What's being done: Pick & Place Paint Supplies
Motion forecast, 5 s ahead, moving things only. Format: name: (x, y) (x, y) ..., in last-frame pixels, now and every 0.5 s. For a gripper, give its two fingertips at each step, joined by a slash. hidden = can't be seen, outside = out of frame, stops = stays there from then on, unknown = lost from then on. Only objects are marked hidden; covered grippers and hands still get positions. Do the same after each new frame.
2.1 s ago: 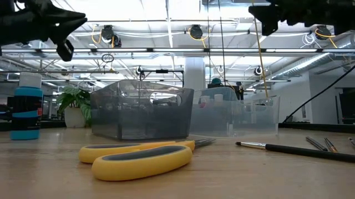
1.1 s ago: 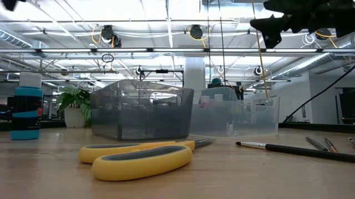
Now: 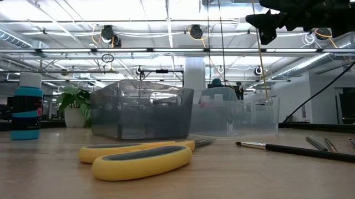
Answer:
orange paint bottle: hidden hidden hidden hidden hidden hidden hidden hidden hidden (193, 16) (203, 13)
robot's left gripper: outside outside outside outside outside outside outside outside (171, 4)/outside (214, 17)/(218, 8) outside
robot's right gripper: (258, 2)/(246, 16) (258, 2)/(246, 17) (258, 2)/(246, 17) (258, 2)/(246, 17) outside/(246, 14) outside/(246, 7) outside/(246, 7) outside/(246, 7) outside/(245, 10) (236, 15)/(227, 30) (226, 6)/(211, 28)

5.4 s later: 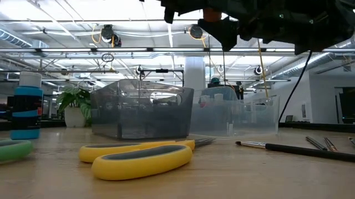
orange paint bottle: (211, 10) (211, 14) (210, 16) (205, 23) (202, 27) (202, 27) (202, 28) (202, 29) (200, 19) (182, 26) (174, 65)
robot's left gripper: outside (217, 2)/outside outside (201, 19)/(206, 2) (198, 15)/outside (198, 14)/outside (199, 20)/(202, 8) (199, 19)/(202, 11) (198, 9)/(201, 2) (176, 12)/(180, 8) (171, 67)/(175, 65)
robot's right gripper: (205, 7)/(197, 24) (201, 12)/(198, 19) (200, 24)/(197, 30) (193, 40)/(191, 45) (193, 44)/(192, 49) (193, 44)/(192, 49) (193, 44)/(192, 49) (194, 45)/(192, 51) (193, 37)/(191, 46) (215, 15)/(210, 31) (233, 7)/(225, 24)

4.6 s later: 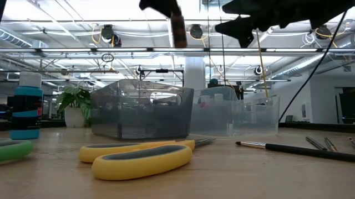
orange paint bottle: (178, 28) (173, 74) (172, 101) (172, 109) (172, 111) stops
blue paint bottle: (27, 107) (27, 107) (27, 107) (27, 107) (27, 107) (27, 107) (27, 107) (27, 107) (27, 107) (26, 107) (64, 81)
robot's left gripper: (175, 22)/(179, 19) (170, 72)/(175, 70) (171, 84)/(175, 83) (171, 101)/(175, 101) (170, 95)/(178, 94) (128, 64)/(133, 56) (72, 42)/(66, 29) (36, 65)/(26, 61) (38, 78)/(30, 76) (32, 87)/(23, 87) (31, 86)/(27, 85)
robot's right gripper: (222, 12)/(216, 29) (233, 7)/(225, 24) (231, 8)/(224, 24) (231, 8)/(224, 24) (231, 9)/(224, 25) (232, 13)/(225, 29) stops

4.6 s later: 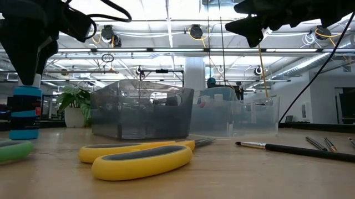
blue paint bottle: (26, 107) (73, 75) (120, 42) (158, 50) (172, 81) (175, 98) (177, 104) (178, 109) (178, 112) stops
robot's left gripper: (32, 87)/(24, 87) (36, 81)/(32, 79) (117, 17)/(117, 11) (156, 39)/(158, 36) (174, 68)/(176, 68) (176, 87)/(178, 88) (180, 97)/(182, 97) (177, 99)/(182, 99) (171, 58)/(178, 50) outside (129, 46)/(119, 22)
robot's right gripper: (232, 12)/(225, 28) (232, 12)/(225, 28) (232, 12)/(225, 28) (232, 12)/(225, 27) (232, 12)/(225, 27) (232, 12)/(225, 27) (232, 12)/(225, 27) (232, 12)/(225, 27) (232, 13)/(225, 28) outside/(231, 17) outside

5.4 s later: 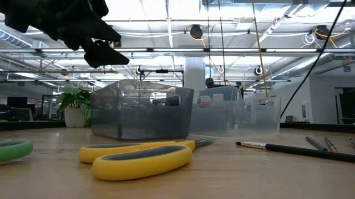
thin black paintbrush: (317, 144) (317, 144) (317, 144) (317, 144) (317, 144) (317, 144) (298, 142) (280, 141) (269, 140) (259, 139) (247, 138)
black paintbrush with gold ferrule: (331, 145) (331, 145) (331, 145) (331, 145) (329, 145) (329, 145) (317, 143) (305, 142) (298, 141) (305, 141) (305, 141)
black paintbrush: (352, 142) (352, 142) (352, 142) (349, 146) (337, 145) (337, 145) (327, 143) (317, 142) (310, 140) (294, 88) (247, 65)
robot's left gripper: (130, 60)/(121, 36) (131, 60)/(132, 37) (130, 60)/(136, 31) (133, 55)/(139, 27) (134, 60)/(138, 40) (134, 80)/(140, 66) (136, 78)/(142, 64) stops
robot's right gripper: outside outside outside outside (333, 53)/(316, 70) (327, 128)/(305, 124) (349, 164)/(327, 157) (348, 166)/(342, 164) (340, 156)/(339, 155) (314, 103)/(313, 103) (262, 79)/(262, 79)

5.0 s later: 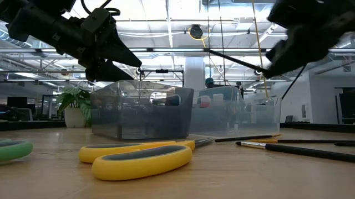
yellow-handled scissors: (142, 158) (142, 158) (142, 158) (142, 158) (142, 158) (142, 158) (142, 158) (135, 160) (132, 161) stops
gray plastic bin: (141, 110) (141, 110) (141, 110) (141, 110) (141, 110) (141, 110) (138, 110) (135, 110) stops
clear plastic caddy: (229, 114) (229, 114) (229, 114) (229, 114) (229, 114) (229, 114) (225, 113) (222, 113) stops
thin black paintbrush: (247, 138) (247, 138) (247, 138) (247, 138) (247, 138) (247, 138) (246, 138) (252, 139) (258, 139) (267, 141) (269, 141)
black paintbrush with gold ferrule: (305, 141) (305, 141) (305, 141) (305, 141) (305, 141) (305, 141) (305, 141) (305, 141) (305, 141) (310, 142) (313, 143)
black paintbrush: (247, 65) (242, 79) (236, 94) (233, 110) (230, 125) (229, 132) (223, 132) (220, 133) stops
robot's right gripper: (262, 79)/(262, 79) (248, 96)/(247, 96) (245, 94)/(242, 94) (264, 66)/(255, 70) (282, 129)/(276, 128) (271, 135)/(271, 135) (274, 146)/(273, 146) (268, 130)/(268, 130) (274, 137)/(274, 137) (289, 145)/(281, 142) (290, 129)/(279, 128)

